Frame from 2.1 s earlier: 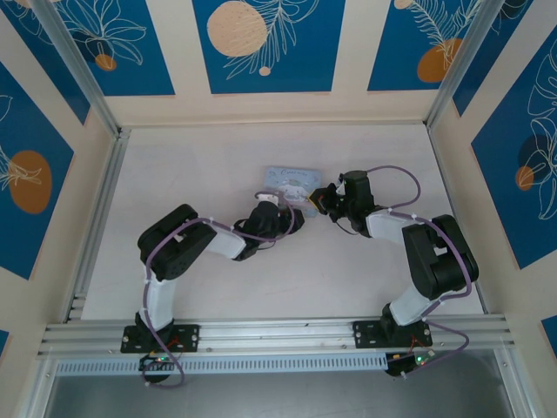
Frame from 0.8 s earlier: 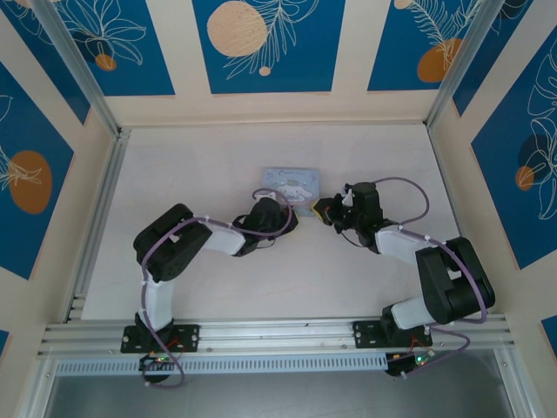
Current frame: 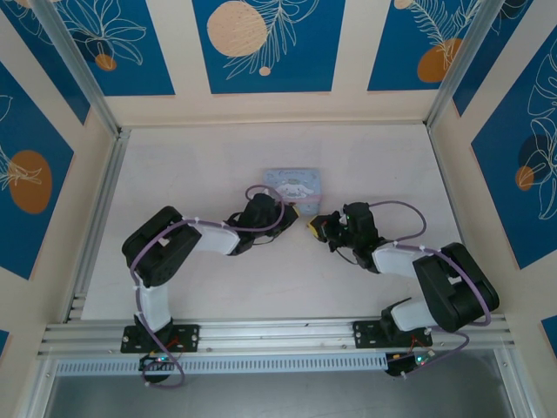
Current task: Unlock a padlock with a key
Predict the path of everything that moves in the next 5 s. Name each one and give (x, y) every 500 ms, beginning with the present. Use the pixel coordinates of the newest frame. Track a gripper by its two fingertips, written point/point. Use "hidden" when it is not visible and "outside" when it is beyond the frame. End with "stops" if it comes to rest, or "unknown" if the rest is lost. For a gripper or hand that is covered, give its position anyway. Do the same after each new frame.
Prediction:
robot's right gripper: (315, 220)/(315, 220) (316, 219)/(316, 220) (321, 218)/(322, 219) (324, 216)/(324, 216) (322, 215)/(322, 215) (321, 215)/(321, 215) (321, 211)/(321, 212) (320, 210)/(320, 211) (316, 207)/(316, 208) (321, 211)/(321, 212) (323, 214)/(323, 214)

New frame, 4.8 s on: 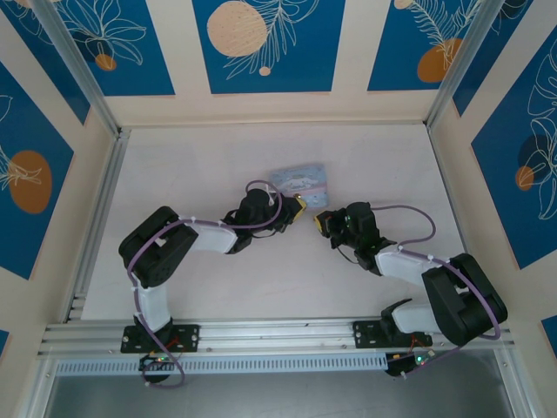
robot's right gripper: (323, 214)/(323, 215) (322, 208)/(322, 209) (320, 206)/(320, 207) (319, 207)/(319, 207) (319, 208)/(319, 209) (320, 206)/(320, 207) (319, 205)/(319, 206) (318, 204)/(318, 205) (317, 204)/(317, 204) (323, 205)/(323, 206) (329, 212)/(330, 212)

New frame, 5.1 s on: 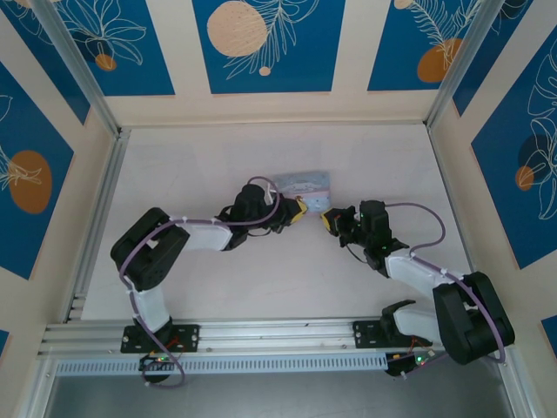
light blue cartoon tin box: (301, 193) (299, 195) (297, 195) (296, 194) (295, 194) (295, 194) (295, 194) (295, 194) (295, 194) (292, 192) (289, 190)
small padlock: (299, 200) (296, 200) (295, 201) (294, 201) (293, 201) (292, 201) (292, 201) (292, 201) (292, 201) (290, 199) (287, 197)
small silver key: (319, 216) (310, 220) (307, 220) (308, 219) (306, 216) (305, 216) (304, 216) (303, 215) (303, 214) (301, 212) (298, 209)
robot's right gripper: (329, 212)/(329, 213) (321, 216)/(321, 216) (321, 222)/(321, 223) (322, 217)/(322, 217) (317, 212)/(317, 212) (315, 212)/(315, 213) (315, 213)/(315, 214) (314, 214)/(314, 214) (314, 212)/(314, 213) (312, 210)/(312, 210) (310, 207)/(310, 208)

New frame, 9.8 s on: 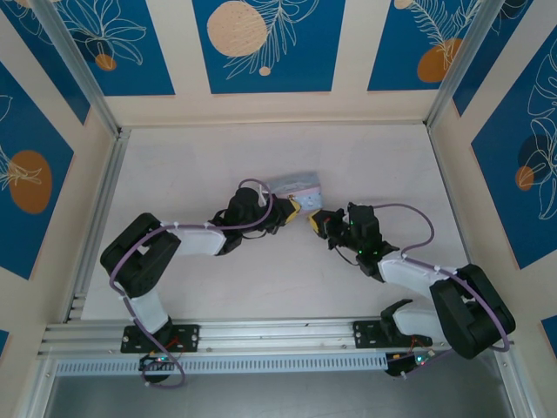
light blue cartoon tin box: (294, 193) (292, 192) (292, 192) (292, 192) (291, 191) (290, 191) (289, 190) (288, 190) (283, 188) stops
small padlock: (292, 199) (291, 199) (290, 199) (290, 199) (289, 199) (288, 198) (287, 198) (287, 198) (283, 197) stops
small silver key: (305, 215) (303, 210) (303, 210) (303, 210) (302, 210) (300, 209) (300, 209) (299, 209) (294, 208) stops
robot's right gripper: (317, 212)/(317, 213) (314, 206)/(314, 207) (316, 211)/(316, 211) (314, 207)/(314, 207) (312, 207)/(312, 207) (310, 205)/(310, 205) (310, 206)/(310, 206) (309, 207)/(309, 208) (304, 204)/(304, 204) stops

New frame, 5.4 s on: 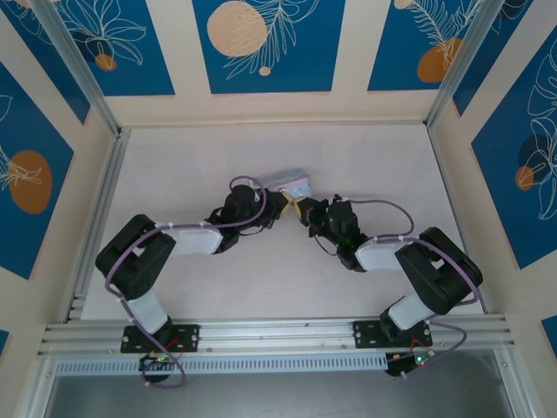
small padlock: (283, 193) (284, 195) (285, 198) (285, 205) stops
small silver key: (293, 202) (295, 205) (295, 209) (293, 215) (294, 216) hidden hidden hidden hidden hidden hidden
robot's left gripper: (289, 198)/(289, 197) (287, 197)/(287, 197) (289, 203)/(289, 203) (288, 210)/(288, 210) stops
robot's right gripper: (302, 199)/(302, 200) (298, 198)/(298, 198) (306, 192)/(306, 208) (307, 203)/(316, 208) (300, 223)/(310, 222) (301, 219)/(311, 217) (305, 215)/(306, 215) (300, 214)/(310, 212) (301, 217)/(310, 214) (300, 218)/(305, 216) (301, 217)/(302, 216)

